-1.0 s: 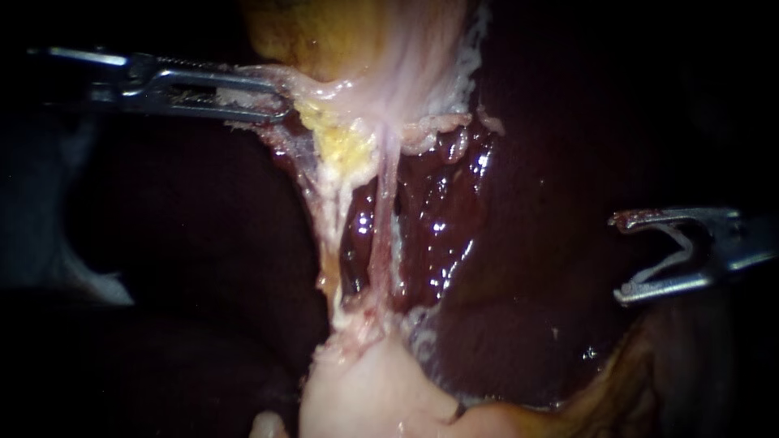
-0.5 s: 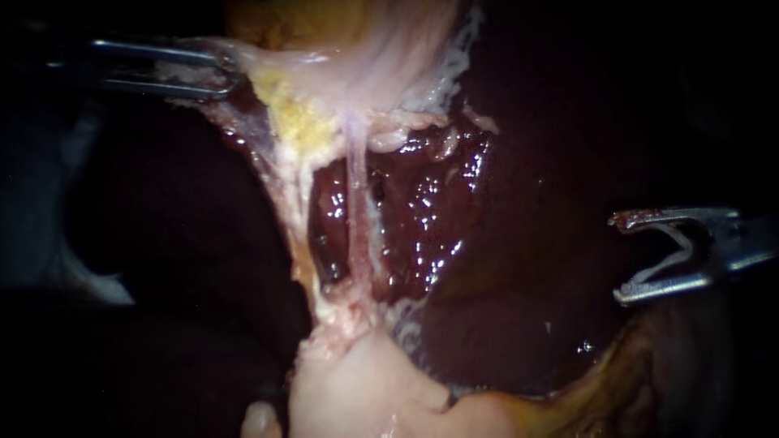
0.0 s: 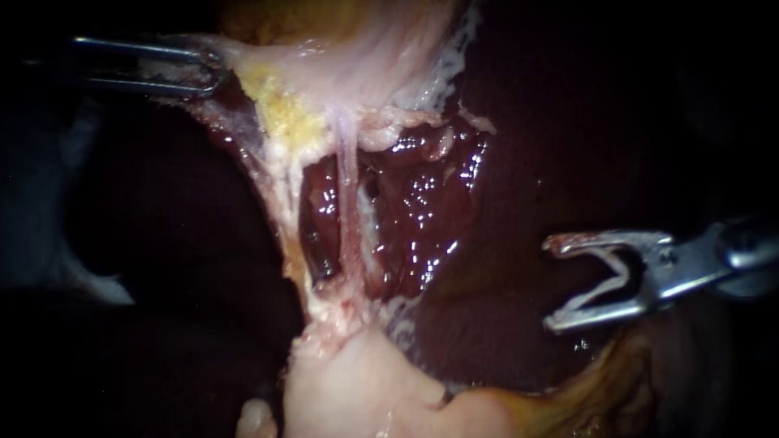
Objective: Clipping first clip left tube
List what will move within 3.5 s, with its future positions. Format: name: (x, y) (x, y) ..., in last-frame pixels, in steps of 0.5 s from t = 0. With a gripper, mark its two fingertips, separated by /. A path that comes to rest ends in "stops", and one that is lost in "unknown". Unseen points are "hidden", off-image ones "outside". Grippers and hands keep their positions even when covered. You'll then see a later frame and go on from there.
white surgical clip: (594, 281) (462, 302) (371, 295) (360, 285) (321, 301) (291, 325) (275, 348) (263, 346)
left gripper: (223, 83)/(220, 63) (236, 89)/(233, 69) (239, 89)/(235, 69) (239, 89)/(235, 69) (239, 90)/(235, 70) (237, 91)/(233, 71) stops
right gripper: (544, 243)/(548, 325) (414, 268)/(411, 347) (331, 267)/(321, 337) (320, 258)/(314, 324) (275, 276)/(277, 346) (243, 299)/(249, 369) (226, 325)/(235, 396) (216, 341)/(222, 377)

